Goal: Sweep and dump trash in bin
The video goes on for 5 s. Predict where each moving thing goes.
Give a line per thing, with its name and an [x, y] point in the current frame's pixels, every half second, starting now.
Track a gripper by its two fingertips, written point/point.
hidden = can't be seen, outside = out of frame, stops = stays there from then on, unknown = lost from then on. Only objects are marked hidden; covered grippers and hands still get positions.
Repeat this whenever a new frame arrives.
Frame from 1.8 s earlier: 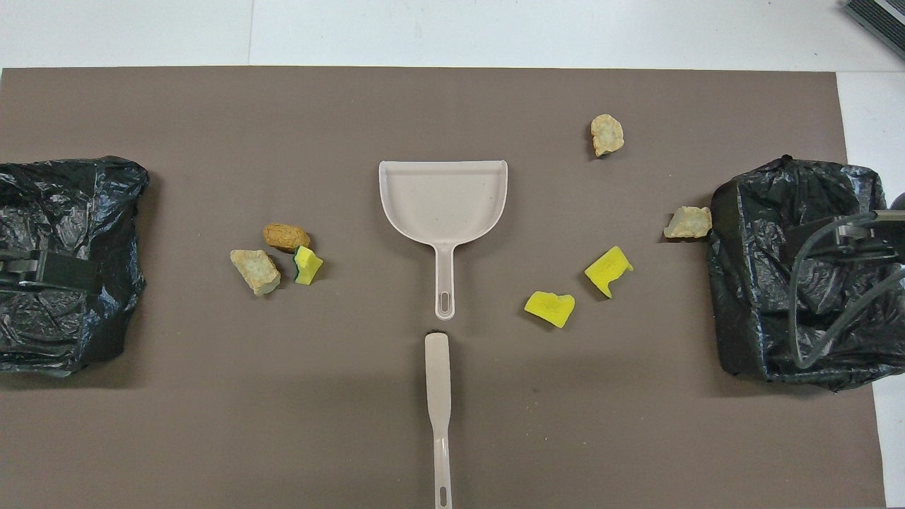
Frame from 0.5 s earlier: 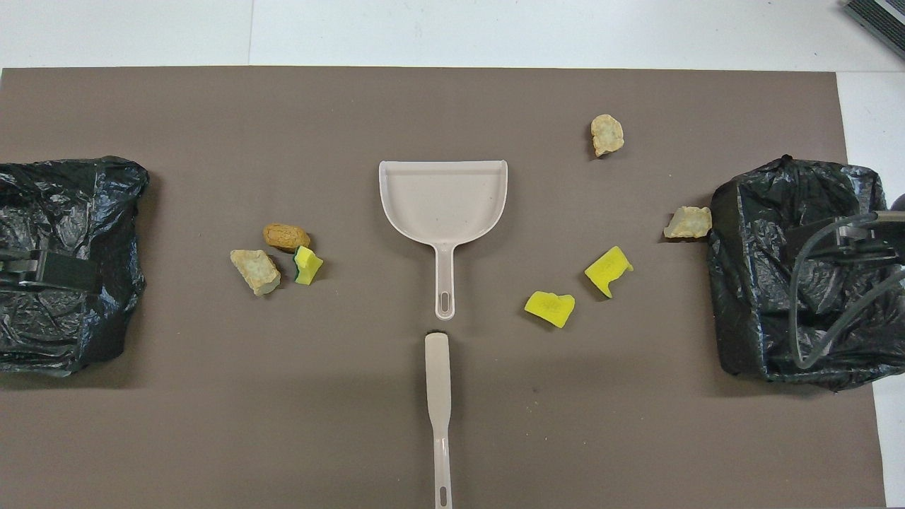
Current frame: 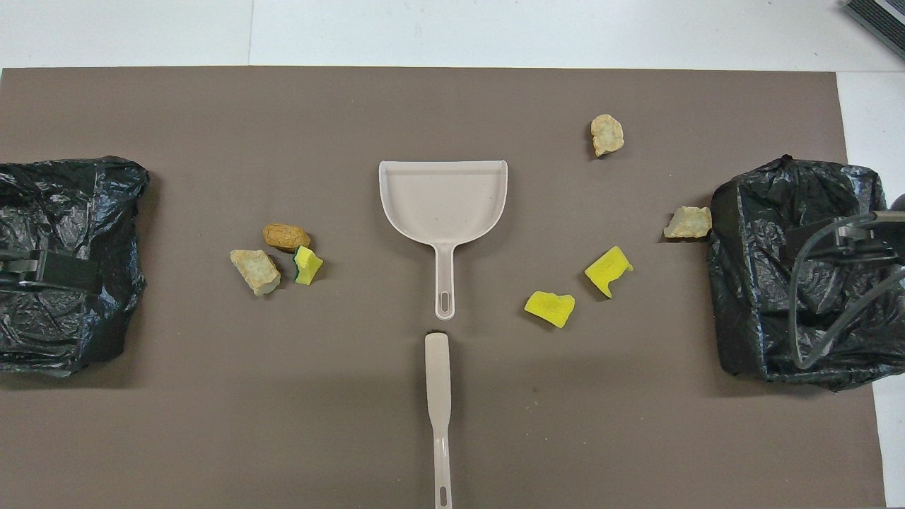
beige dustpan: [443, 212] [443, 212] [443, 212] [443, 212] [443, 212] [443, 212] [443, 212] [443, 212] [442, 211] [442, 200] [480, 191]
robot's left gripper: [90, 282]/[4, 282] [90, 282]/[4, 282] [94, 279]/[8, 279] [91, 278]/[5, 278] [93, 279]/[7, 278] [95, 279]/[9, 278] [95, 275]/[9, 274] [96, 275]/[10, 274] [96, 275]/[10, 274] [115, 297]/[32, 295] [219, 360]/[143, 352]
robot's right gripper: [867, 259]/[788, 255] [866, 260]/[787, 256] [848, 259]/[769, 258] [789, 245]/[714, 250] [665, 228]/[599, 231] [536, 244]/[477, 242] [498, 259]/[442, 256] [469, 282]/[424, 280] [458, 291]/[438, 291] [454, 278]/[436, 277] [519, 260]/[501, 265]

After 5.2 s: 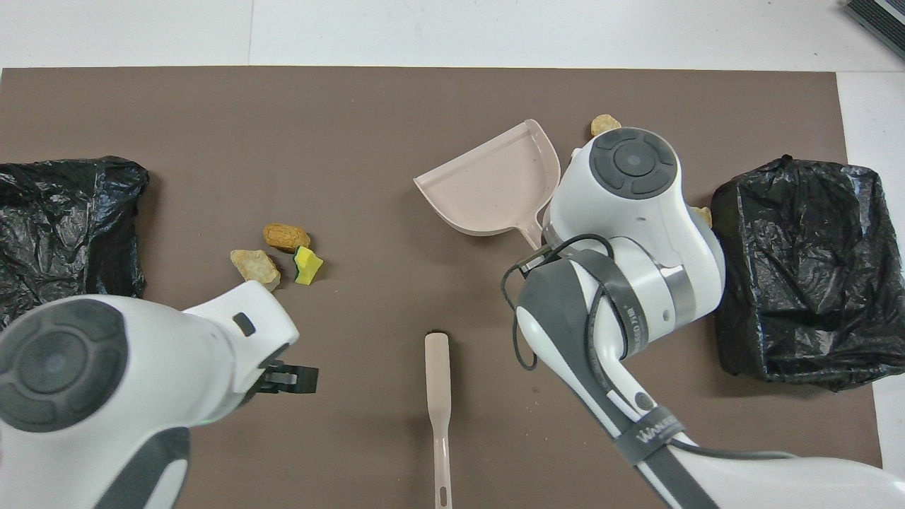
beige dustpan: [499, 187] [510, 216] [521, 246] [523, 265] [524, 271] [521, 272] [503, 272] [479, 270] [468, 274] [460, 275] [454, 274]
beige hand brush: [440, 417] [440, 417] [440, 417] [440, 417] [438, 416] [423, 407] [337, 356] [218, 284] [193, 266] [240, 286] [306, 303]
brown oval nugget: [286, 236] [286, 236] [286, 236] [286, 236] [286, 236] [286, 236] [286, 236] [286, 236] [286, 236] [308, 244] [352, 259]
pale oblong food chunk: [256, 270] [256, 270] [256, 270] [256, 270] [256, 270] [256, 270] [256, 270] [256, 270] [256, 270] [283, 280] [335, 300]
yellow and green sponge piece: [307, 264] [307, 264] [307, 264] [307, 264] [307, 264] [307, 264] [307, 264] [307, 264] [307, 264] [325, 273] [361, 290]
robot's left gripper: [295, 375]/[223, 368] [404, 414]/[340, 410] [464, 435]/[409, 430] [471, 464]/[418, 457] [453, 459]/[429, 456] [427, 447]/[411, 445] [347, 398]/[330, 399] [222, 326]/[204, 326] [169, 297]/[152, 296] [227, 316]/[212, 314] [299, 336]/[284, 333]
robot's right gripper: [561, 258]/[544, 267] [599, 244]/[590, 260] [630, 237]/[631, 255] [621, 244]/[623, 263] [622, 247]/[624, 266] [619, 246]/[621, 265] [591, 256]/[592, 274] [570, 251]/[571, 269] [559, 255]/[559, 273] [552, 259]/[553, 276] [546, 261]/[547, 278]

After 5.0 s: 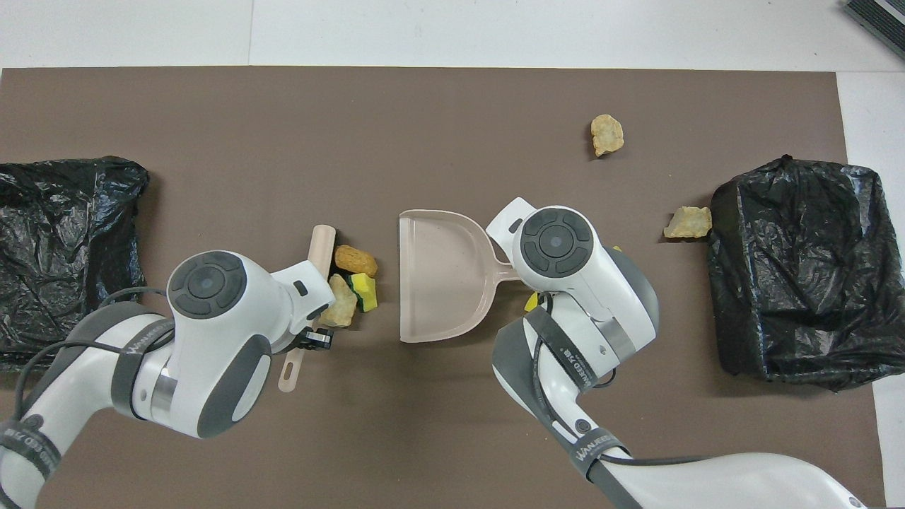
beige dustpan: [454, 274] [452, 275] [451, 274] [457, 265] [486, 244] [565, 225] [681, 215] [828, 249] [891, 265] [901, 274] hidden
beige hand brush: [310, 304] [358, 325] [397, 342] [377, 326] [344, 352] [371, 380] [407, 399] stops
brown oval nugget: [355, 260] [397, 273] [435, 283] [438, 274] [465, 254] [541, 235] [653, 227] [797, 261] [845, 275] [773, 262] [766, 262]
pale oblong food chunk: [338, 301] [383, 309] [422, 314] [424, 305] [451, 287] [530, 272] [645, 267] [786, 300] [839, 315] [803, 338] [800, 344]
yellow and green sponge piece: [363, 291] [412, 298] [455, 303] [459, 294] [488, 274] [568, 257] [683, 251] [831, 283] [883, 296] [871, 294] [895, 284]
robot's left gripper: [305, 339]/[290, 336] [383, 379]/[368, 377] [411, 376]/[395, 376] [391, 347]/[374, 350] [350, 389]/[333, 392] [403, 425]/[387, 428] [421, 436]/[405, 438] [416, 430]/[400, 430] [414, 427]/[399, 427] [424, 420]/[377, 423] [394, 361]/[341, 374]
robot's right gripper: [546, 261]/[546, 278] [543, 261]/[543, 278] [543, 260]/[543, 278] [548, 255]/[548, 272] [579, 234]/[579, 252] [664, 209]/[665, 228] [793, 196]/[795, 216] outside outside outside outside

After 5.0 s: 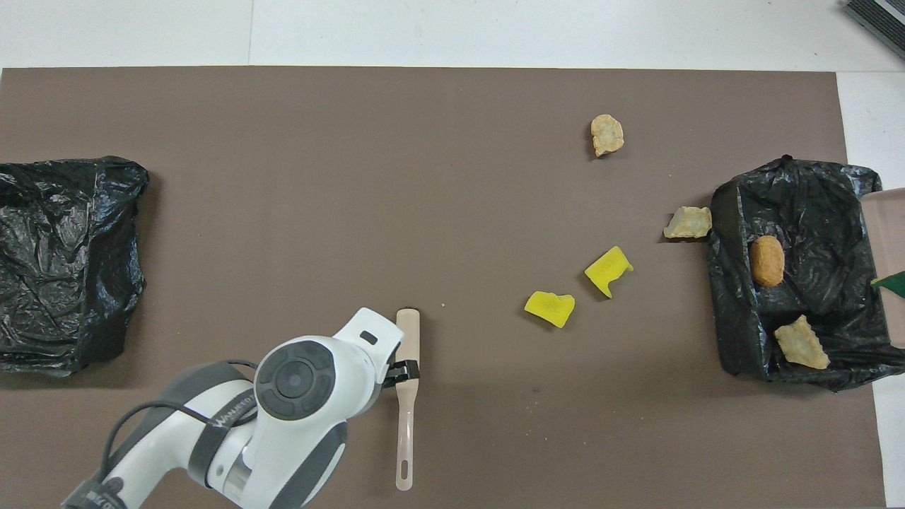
beige dustpan: hidden [898, 266] [899, 250] [870, 247] [884, 247] [828, 251] [759, 241] [696, 199] [616, 193] [510, 203] [443, 202]
yellow and green sponge piece: [896, 284] [879, 286] [895, 276] [828, 283] [816, 303] hidden [816, 307] [816, 307] hidden [816, 307] [816, 307]
robot's left gripper: [399, 369]/[345, 381] [321, 321]/[265, 335] [239, 319]/[181, 326] [131, 309]/[63, 306] [58, 290]/outside [65, 281]/outside [73, 279]/outside [76, 278]/outside [76, 278]/outside [79, 278]/outside [84, 279]/[1, 274]
robot's right gripper: outside outside outside outside outside outside [899, 237]/[897, 260] [809, 262]/[794, 279] [666, 288]/[646, 295] [531, 293]/[511, 293] [443, 291]/[425, 288]

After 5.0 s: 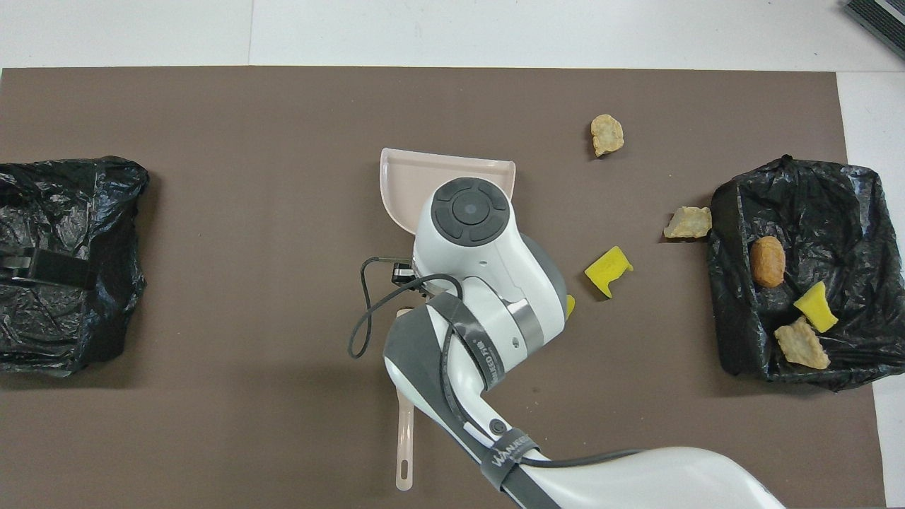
beige dustpan: [445, 202] [432, 201] [433, 202] [433, 202] [433, 202] [433, 202] [433, 202] [433, 202] [434, 202] [420, 186] [388, 192]
beige hand brush: [406, 394] [406, 394] [406, 394] [406, 394] [406, 394] [406, 394] [407, 394] [415, 395] [444, 403] [517, 397] [608, 363]
robot's left gripper: [84, 279]/[1, 274] [84, 279]/[1, 274] [84, 277]/[1, 273] [142, 233]/[63, 227] [269, 218]/[202, 213] [404, 237]/[348, 234] [441, 259]/[387, 254] [448, 268]/[403, 266] [437, 280]/[420, 278] [416, 267]/[398, 264] [335, 267]/[318, 256]
robot's right gripper: [447, 292]/[428, 290] [441, 275]/[413, 271] [450, 274]/[395, 266] [431, 351]/[373, 351] [435, 413]/[378, 410] [431, 440]/[388, 436] [426, 438]/[396, 435] [419, 437]/[404, 436] [447, 448]/[431, 446] [515, 443]/[499, 438] [612, 396]/[596, 390]

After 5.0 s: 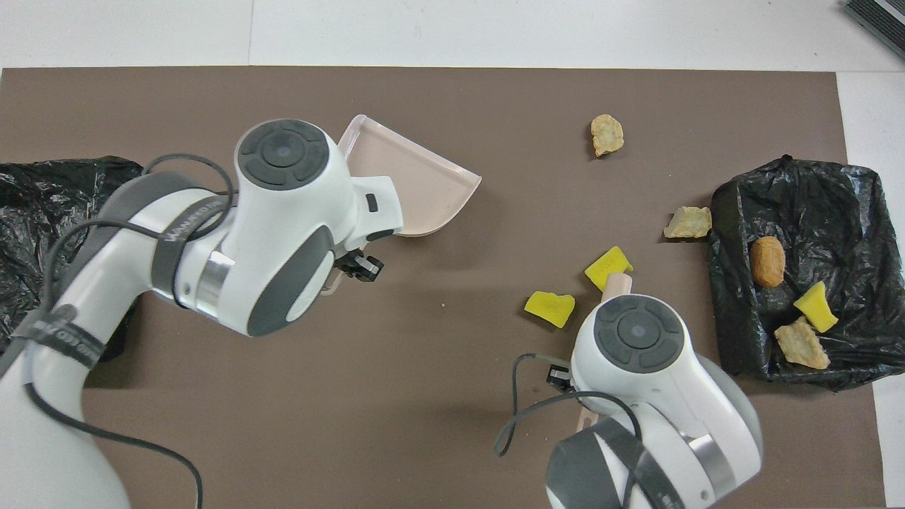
beige dustpan: [394, 189] [319, 219] [320, 254] [339, 293] [364, 303] [377, 301] [381, 299] [383, 298] [383, 298] [378, 294] [376, 292]
beige hand brush: [600, 368] [706, 309] [721, 283] [685, 283] [624, 299] [561, 314] [493, 326] [431, 335] [488, 308] [592, 258] [651, 206]
yellow sponge piece: [550, 308] [550, 308] [550, 308] [550, 308] [539, 311] [491, 319] [423, 324] [376, 322] [374, 320] [375, 313] [375, 310]
notched yellow sponge piece: [608, 270] [608, 270] [608, 270] [605, 272] [584, 283] [530, 306] [468, 325] [415, 342] [420, 334] [423, 318] [423, 314]
pale ridged food chunk: [689, 223] [689, 223] [690, 222] [663, 224] [600, 241] [535, 256] [471, 268] [404, 276] [391, 276] [385, 268] [383, 265]
robot's left gripper: [346, 267]/[329, 257] [230, 272]/[219, 255] [212, 280]/[209, 260] [241, 319]/[239, 300] [267, 330]/[264, 312] [289, 334]/[285, 316] [297, 337]/[291, 319] stops
robot's right gripper: [603, 401]/[586, 395] [722, 346]/[704, 344] [738, 316]/[721, 316] [707, 310]/[691, 312] [643, 332]/[628, 335] [581, 349]/[566, 351] [520, 362]/[506, 364] [435, 379]/[420, 379] [489, 354]/[473, 353] [607, 294]/[591, 295] [683, 234]/[668, 239]

